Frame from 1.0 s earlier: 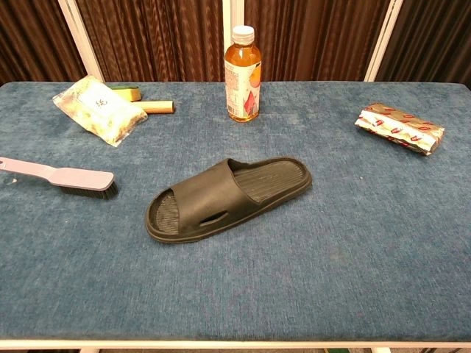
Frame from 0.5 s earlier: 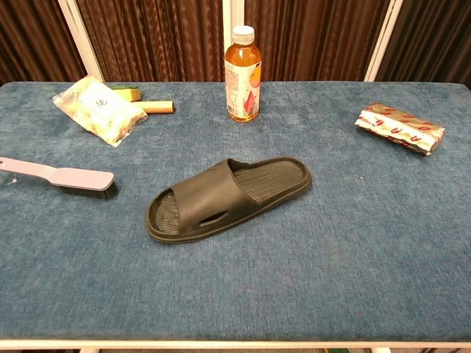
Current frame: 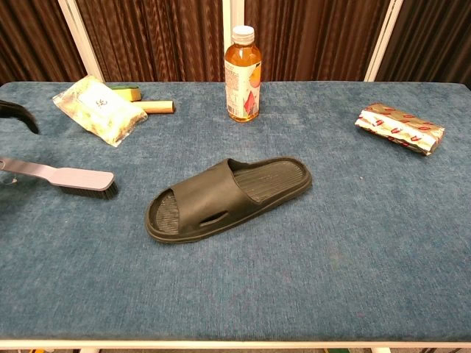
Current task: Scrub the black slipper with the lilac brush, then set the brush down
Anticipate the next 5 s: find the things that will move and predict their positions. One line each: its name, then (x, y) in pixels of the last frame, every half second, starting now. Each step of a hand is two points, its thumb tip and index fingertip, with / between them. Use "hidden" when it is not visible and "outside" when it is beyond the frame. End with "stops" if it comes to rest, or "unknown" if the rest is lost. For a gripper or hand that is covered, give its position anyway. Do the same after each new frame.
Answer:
lilac brush: (63, 177) (63, 177) (63, 178) (64, 177) (68, 164) (81, 135) (120, 147) (153, 170) (171, 184) (159, 171) (153, 176)
left robot hand: (0, 173)/(38, 132) (26, 193)/(43, 164) (26, 198)/(38, 167) (29, 199)/(35, 170) (33, 172)/(34, 163) (47, 152)/(53, 141) (82, 160)/(90, 144) (116, 177)/(124, 163) (135, 188)/(144, 171) (130, 170)/(136, 155) (125, 174)/(134, 158)
right robot hand: outside outside outside outside outside outside (401, 190)/(330, 117) (316, 199)/(259, 149) (305, 196)/(261, 163) (305, 199)/(259, 166) (304, 200)/(257, 167)

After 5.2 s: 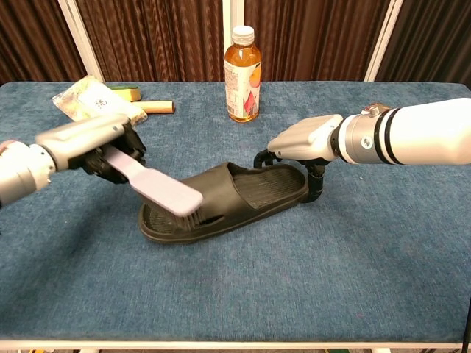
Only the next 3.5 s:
lilac brush: (152, 184) (166, 176) (166, 153) (166, 177) (161, 160) (132, 148) (104, 159) (106, 174)
black slipper: (222, 203) (220, 205) (219, 206) (218, 208) (217, 210) (217, 214) stops
left robot hand: (122, 181)/(134, 164) (136, 174)/(141, 161) (130, 156)/(134, 142) (131, 177)/(138, 160) (129, 159)/(133, 145) (100, 148)/(104, 134) (69, 159)/(74, 143) (65, 172)/(70, 120)
right robot hand: (303, 201)/(257, 168) (302, 203)/(255, 170) (301, 204)/(254, 171) (299, 205)/(253, 172) (298, 207)/(252, 174) (308, 200)/(253, 155) (374, 161)/(310, 98) (448, 128)/(402, 63)

